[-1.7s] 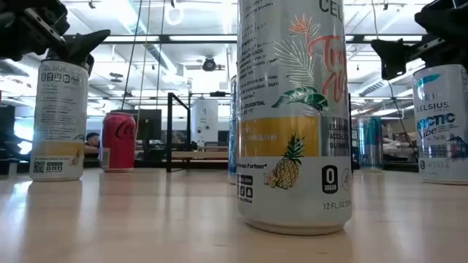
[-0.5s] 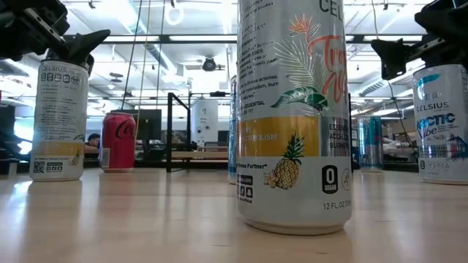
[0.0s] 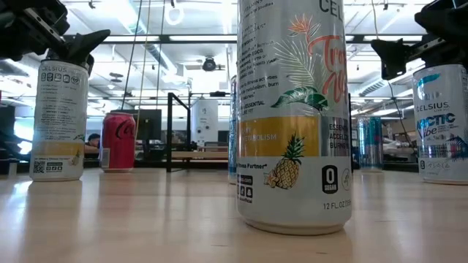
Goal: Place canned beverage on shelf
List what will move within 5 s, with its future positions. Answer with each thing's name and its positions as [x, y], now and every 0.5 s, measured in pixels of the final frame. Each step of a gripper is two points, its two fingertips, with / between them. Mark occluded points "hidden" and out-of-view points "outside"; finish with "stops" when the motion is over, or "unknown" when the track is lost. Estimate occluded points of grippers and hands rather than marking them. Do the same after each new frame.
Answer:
robot's left gripper: [107, 33]/outside [107, 33]/outside [107, 30]/outside [107, 22]/outside [116, 32]/outside [121, 51]/[115, 25] [122, 54]/[118, 34] [121, 63]/[124, 43] [125, 72]/[125, 48] stops
robot's right gripper: [413, 20]/[370, 47] [413, 20]/[370, 47] [413, 20]/[370, 47] [390, 34]/[360, 51] [384, 39]/[358, 52] [387, 6]/[363, 24] [360, 28]/[365, 34] [353, 43]/[360, 42] [362, 18]/[360, 31] [369, 5]/[364, 19] [366, 9]/[363, 24]

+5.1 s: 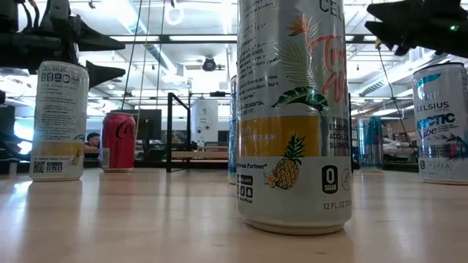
shiny blue slim can: [371, 144] [371, 144] [371, 144] [371, 144] [371, 144] [371, 144] [371, 144] [371, 144] [371, 144] [373, 144] [368, 129]
robot's left gripper: [125, 72]/[125, 48] [125, 72]/[125, 48] [125, 69]/[125, 45] [121, 47]/[119, 21] [120, 48]/[119, 22] [121, 49]/[120, 25] [118, 35]/[117, 10] [117, 27]/[117, 4] [125, 38]/[127, 20] [128, 38]/[130, 19] [128, 30]/[130, 12]
robot's right gripper: [364, 13]/[363, 28] [366, 9]/[365, 25] [363, 24]/[366, 36] [355, 59]/[360, 63] [358, 72]/[366, 74] [354, 79]/[366, 81] [353, 107]/[370, 104] [356, 111]/[379, 112] [357, 123]/[381, 123] [360, 129]/[379, 127] [358, 121]/[375, 121]

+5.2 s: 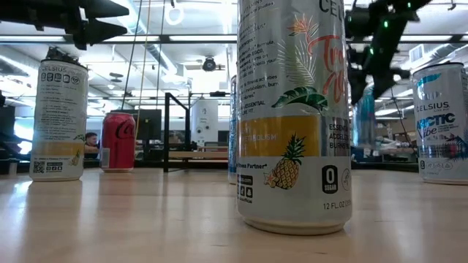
shiny blue slim can: [363, 118] [344, 71] hidden hidden hidden hidden hidden hidden hidden hidden hidden
robot's right gripper: [352, 103]/[368, 103] [335, 50]/[350, 54] [300, 48]/[313, 54] [292, 76]/[306, 78] [293, 98]/[307, 99] [297, 104]/[314, 104] [291, 111]/[308, 111] stops

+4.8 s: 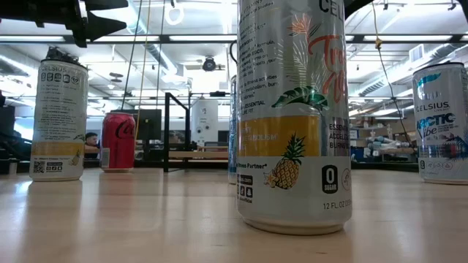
robot's right gripper: [290, 115]/[309, 113] [289, 107]/[307, 106] [288, 106]/[305, 106] [282, 92]/[298, 94] [253, 54]/[261, 70] [246, 17]/[241, 38] outside/[239, 8] [261, 6]/[237, 32] [262, 27]/[239, 50] [261, 53]/[241, 70] [253, 70]/[234, 84]

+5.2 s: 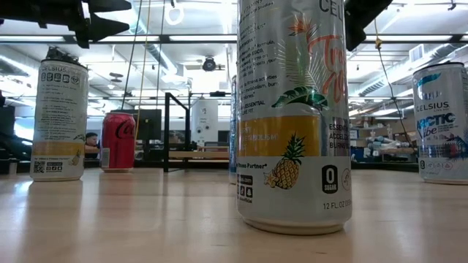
robot's right gripper: [255, 77]/[237, 90] [254, 81]/[239, 93] [252, 82]/[239, 93] [254, 76]/[242, 86] [278, 54]/[275, 61] [304, 70]/[311, 74] [307, 91]/[315, 95] [301, 100]/[309, 103] [301, 99]/[309, 103] [300, 99]/[309, 102] [294, 57]/[301, 66]

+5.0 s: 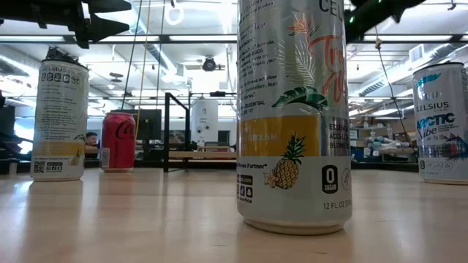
white Celsius Arctic Vibe can: [444, 124] [444, 124] [444, 124] [444, 124] [444, 124] [443, 124] [448, 124] [448, 116] [351, 64] hidden hidden
robot's right gripper: [294, 57]/[301, 66] [354, 34]/[355, 54] [400, 24]/[406, 54] [435, 36]/[450, 60] [438, 67]/[462, 77] [420, 74]/[441, 82] [432, 82]/[454, 88] [432, 73]/[447, 80] [353, 29]/[365, 43] [300, 18]/[309, 30] [275, 43]/[282, 50]

